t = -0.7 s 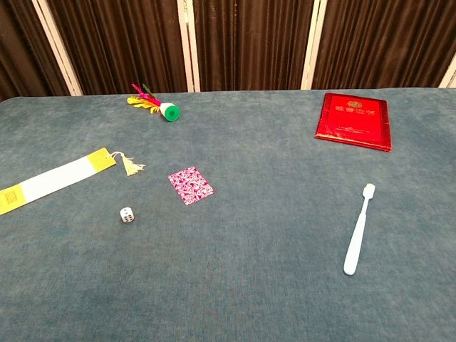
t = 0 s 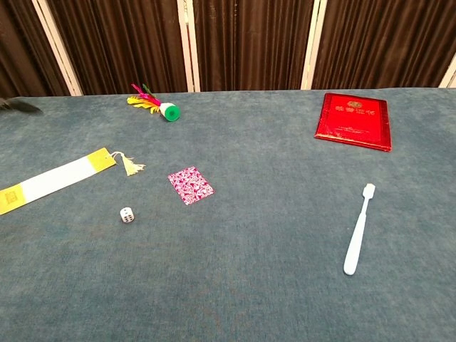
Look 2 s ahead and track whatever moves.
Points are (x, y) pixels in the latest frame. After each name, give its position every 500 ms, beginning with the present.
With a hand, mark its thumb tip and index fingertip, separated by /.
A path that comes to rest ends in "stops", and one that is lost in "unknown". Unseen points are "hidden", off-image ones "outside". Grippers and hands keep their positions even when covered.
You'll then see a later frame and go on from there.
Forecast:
left robot hand: (0, 141)/(42, 112) (54, 214)/(100, 185) (76, 234)/(119, 206) (83, 243)/(127, 213) (72, 257)/(118, 227)

